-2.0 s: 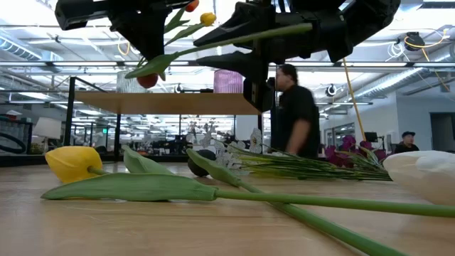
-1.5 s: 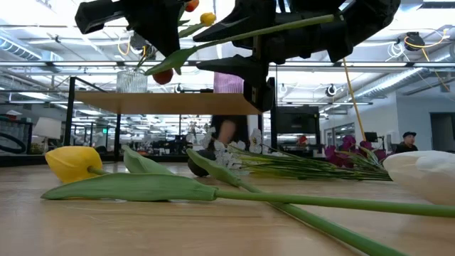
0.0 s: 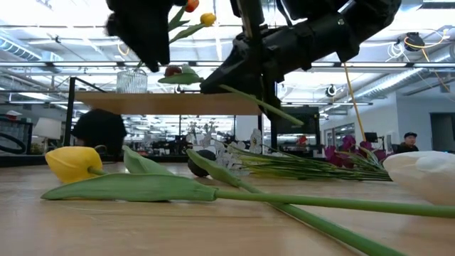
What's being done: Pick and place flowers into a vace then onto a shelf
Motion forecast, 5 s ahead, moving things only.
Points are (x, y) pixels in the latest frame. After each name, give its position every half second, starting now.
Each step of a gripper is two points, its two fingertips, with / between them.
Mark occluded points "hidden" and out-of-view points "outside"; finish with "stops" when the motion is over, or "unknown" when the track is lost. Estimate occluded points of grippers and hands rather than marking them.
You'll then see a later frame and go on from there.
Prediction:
red tulip: (220, 89) (226, 14) hidden hidden hidden hidden hidden hidden (110, 14) (117, 16) (127, 17)
robot's left gripper: (160, 71)/(169, 64) outside outside outside outside outside outside outside outside outside outside
robot's right gripper: (207, 85)/(207, 85) outside outside outside outside outside outside outside outside/(188, 5) outside/(188, 9) outside/(188, 7)

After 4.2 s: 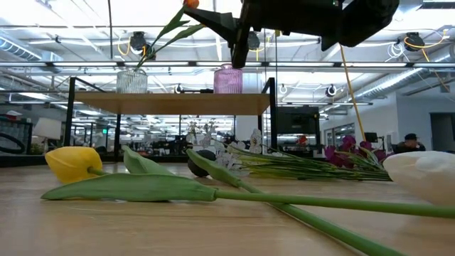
red tulip: (110, 14) (121, 16) (130, 18) (139, 21) (146, 26) (152, 31) (158, 33) (163, 34) stops
white flower bunch: (293, 162) (293, 162) (293, 162) (293, 162) (293, 162) (293, 162) (293, 162) (293, 162) (294, 162) (268, 80) hidden
robot's left gripper: outside outside outside (145, 3)/(146, 3) (149, 40)/(151, 39) (147, 31)/(154, 30) outside outside outside outside outside
robot's right gripper: outside/(188, 7) outside/(188, 9) outside/(188, 7) outside/(188, 6) outside/(188, 6) outside/(188, 6) outside (310, 38)/(312, 60) (335, 155)/(337, 155) (341, 143)/(341, 144) outside

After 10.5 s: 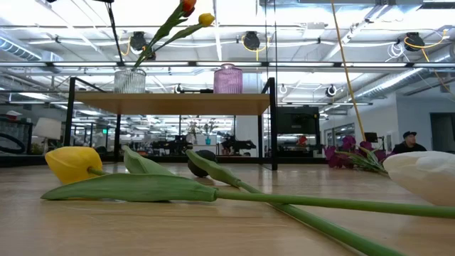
white flower bunch: (111, 14) (112, 15) (117, 17) (121, 20) (130, 23) (137, 24) (139, 25) (142, 25) (138, 25) (135, 25) (131, 25)
robot's left gripper: (112, 3)/(112, 3) (111, 6)/(112, 6) (120, 13)/(120, 13) (124, 28)/(126, 27) (136, 42)/(139, 41) (137, 55)/(146, 53) (133, 48)/(145, 44) (135, 32)/(145, 23) (131, 31)/(140, 23) (130, 29)/(138, 18) (114, 24)/(118, 9)
robot's right gripper: outside outside outside outside outside outside outside outside outside outside (271, 34)/(274, 54)

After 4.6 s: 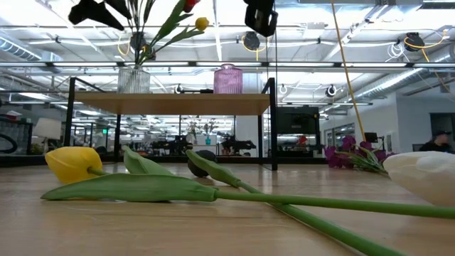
white flower bunch: (134, 25) (130, 25) (128, 25) (125, 25) (120, 26) (104, 27) stops
purple flower bunch: (358, 157) (358, 157) (358, 157) (358, 157) (358, 157) (358, 157) (358, 157) (355, 157) (341, 114) hidden hidden
robot's left gripper: (126, 29)/(133, 19) (113, 24)/(118, 10) (114, 27)/(120, 15) (119, 9)/outside outside outside outside outside outside outside outside
robot's right gripper: outside (288, 62)/(292, 76) (278, 76)/(285, 85) outside/(204, 0) outside (306, 58)/(313, 69) (367, 129)/(380, 126) (357, 164)/(371, 165) (345, 134)/(345, 134) outside outside

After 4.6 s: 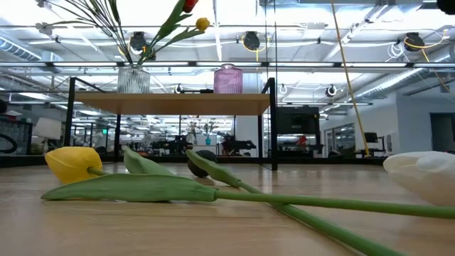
purple flower bunch: hidden hidden (228, 10) (225, 13) (224, 16) (220, 20) (215, 26) (212, 28) stops
pink ribbed glass vase: (228, 80) (228, 80) (228, 80) (231, 79) (237, 80) stops
robot's right gripper: outside outside outside (219, 2)/(219, 2) (220, 10)/(220, 10) (218, 20)/(222, 23) (215, 26)/(221, 30) outside outside (237, 80)/(246, 92) (229, 139)/(239, 146)

